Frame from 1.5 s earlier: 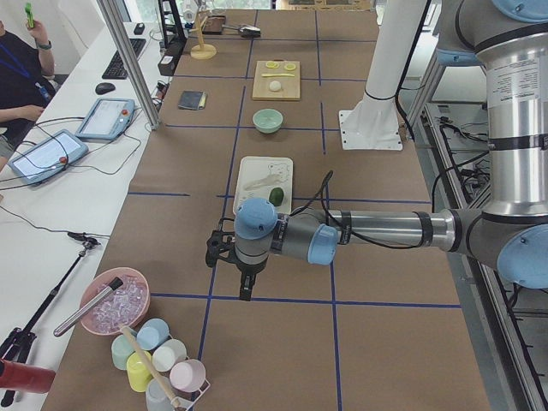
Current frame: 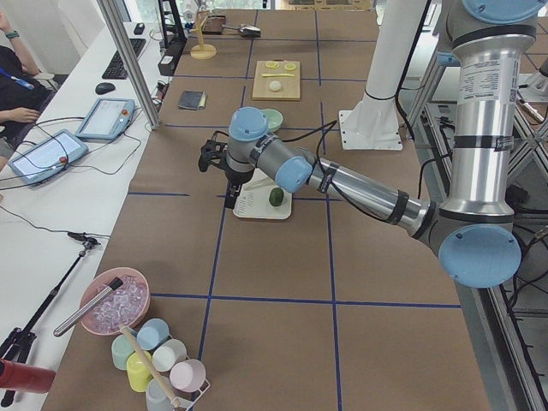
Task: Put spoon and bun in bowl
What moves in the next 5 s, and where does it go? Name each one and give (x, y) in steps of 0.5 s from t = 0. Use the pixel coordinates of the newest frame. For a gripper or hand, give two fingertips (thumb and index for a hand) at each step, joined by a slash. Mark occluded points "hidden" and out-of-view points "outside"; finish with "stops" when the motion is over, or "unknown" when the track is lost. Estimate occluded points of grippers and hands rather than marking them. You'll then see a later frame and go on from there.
white spoon: (264, 182) (264, 182) (264, 182) (264, 182) (264, 182) (264, 182) (264, 181) (263, 173) (260, 149) (258, 129) (255, 118)
hand on the right: (2, 15)/(0, 17) outside outside (7, 28)/(2, 30) (4, 26)/(1, 27) outside outside (4, 28)/(0, 30) outside outside (5, 29)/(1, 29)
robot's left gripper: (230, 207)/(238, 183) (238, 182)/(241, 160) (245, 178)/(245, 160) (251, 184)/(250, 168) (253, 188)/(253, 174) (255, 189)/(255, 175) (256, 187)/(256, 179) (256, 181)/(256, 180) (256, 162)/(256, 161) (250, 127)/(249, 126) (247, 117)/(247, 116)
robot's right gripper: (265, 8)/(266, 2) (263, 12)/(264, 6) (261, 12)/(261, 7) (257, 15)/(258, 10) (255, 22)/(257, 17) (255, 24)/(257, 19) (255, 25)/(257, 20) (256, 27)/(257, 22) (256, 40)/(258, 33) (259, 62)/(261, 54) (264, 75)/(266, 66)

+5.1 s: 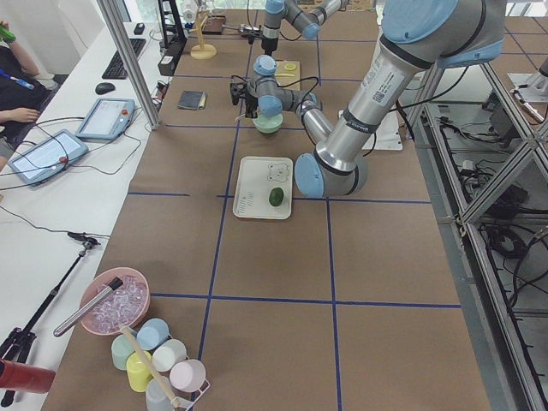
round white bun: hidden hidden hidden hidden hidden hidden (270, 81) (268, 92) (267, 104) (266, 115) (266, 124)
hand on the right: (5, 29)/(1, 29) (4, 31)/(0, 30) (4, 33)/(0, 31) (7, 29)/(2, 29) (13, 25)/(5, 25) (21, 27)/(12, 27) (30, 28)/(20, 28) (24, 36)/(15, 35) (16, 46)/(8, 42) outside outside
robot's left gripper: (248, 117)/(247, 116) (252, 118)/(252, 115) (252, 119)/(249, 107) (250, 118)/(246, 100) (240, 117)/(237, 99) (219, 122)/(219, 104) (204, 150)/(212, 133) (192, 176)/(205, 160) (184, 190)/(200, 175) (184, 209)/(201, 192) (185, 217)/(203, 200)
robot's right gripper: (265, 76)/(266, 67) (268, 81)/(269, 71) (270, 84)/(270, 74) (272, 90)/(273, 79) (273, 89)/(273, 85) (274, 84)/(274, 83) (269, 84)/(270, 82) (265, 100)/(265, 99) (266, 111)/(267, 109) (265, 113)/(267, 104) (259, 107)/(263, 97)

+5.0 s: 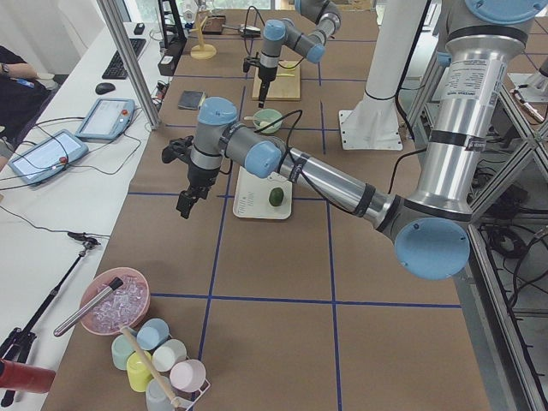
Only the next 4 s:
robot's left gripper: (185, 216)/(202, 199) (195, 229)/(211, 209) (208, 254)/(223, 230) (224, 278)/(237, 251) (247, 302)/(255, 272) (247, 298)/(254, 268) stops
robot's right gripper: (260, 108)/(263, 98) (256, 81)/(259, 71) (261, 41)/(261, 33) (267, 12)/(265, 5) (268, 5)/outside stops

